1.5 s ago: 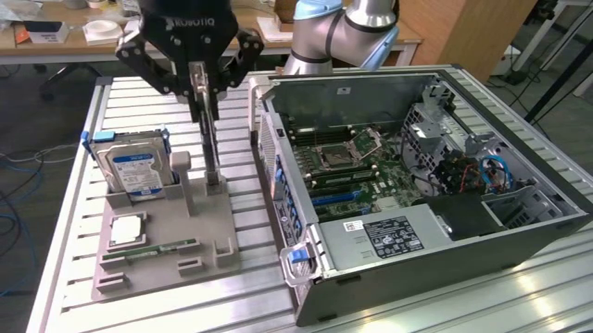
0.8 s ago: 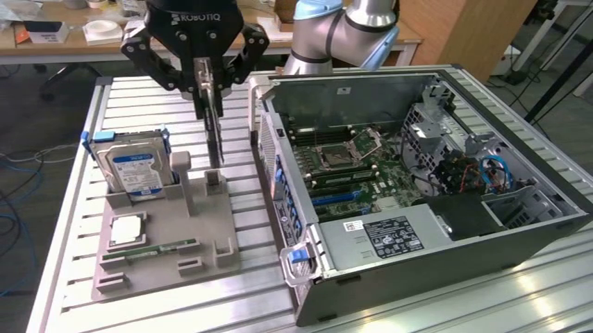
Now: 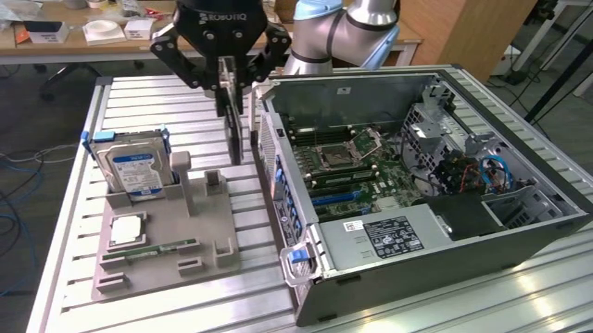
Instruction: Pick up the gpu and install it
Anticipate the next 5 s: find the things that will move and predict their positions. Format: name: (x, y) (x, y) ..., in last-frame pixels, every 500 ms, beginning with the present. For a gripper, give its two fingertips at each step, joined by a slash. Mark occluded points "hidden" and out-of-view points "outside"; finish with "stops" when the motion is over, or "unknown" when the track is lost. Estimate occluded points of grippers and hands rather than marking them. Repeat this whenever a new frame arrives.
graphics card with black fan: (231, 115) (242, 114) (254, 113) (266, 111) (277, 110) (287, 109) (297, 108) (307, 107) (317, 106) (325, 105) (334, 104)
gripper: (235, 109)/(221, 110) (247, 108)/(233, 109) (257, 107)/(244, 108) (267, 106)/(254, 107) (277, 105)/(264, 106) (287, 104)/(274, 105) (297, 103)/(284, 104) (307, 102)/(294, 103) (316, 101)/(304, 102) (326, 101)/(314, 102) (334, 100)/(323, 101)

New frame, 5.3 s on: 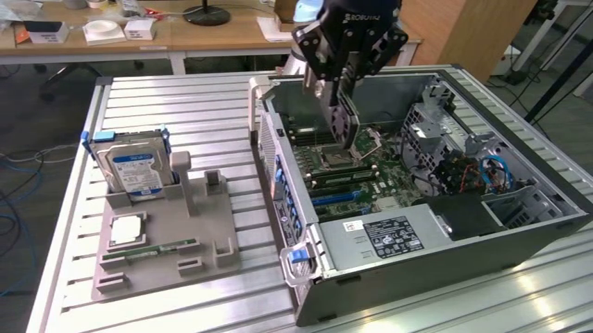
graphics card with black fan: (340, 104) (349, 103) (357, 102) (363, 101) (369, 100) (376, 100) (382, 99) (388, 99) (393, 98) (397, 98) (400, 98)
gripper: (340, 99)/(328, 100) (348, 99)/(336, 100) (355, 98)/(344, 99) (362, 98)/(351, 99) (368, 97)/(357, 98) (374, 97)/(364, 98) (381, 96)/(370, 97) (387, 96)/(376, 97) (393, 95)/(383, 96) (399, 95)/(389, 96) (404, 94)/(394, 95)

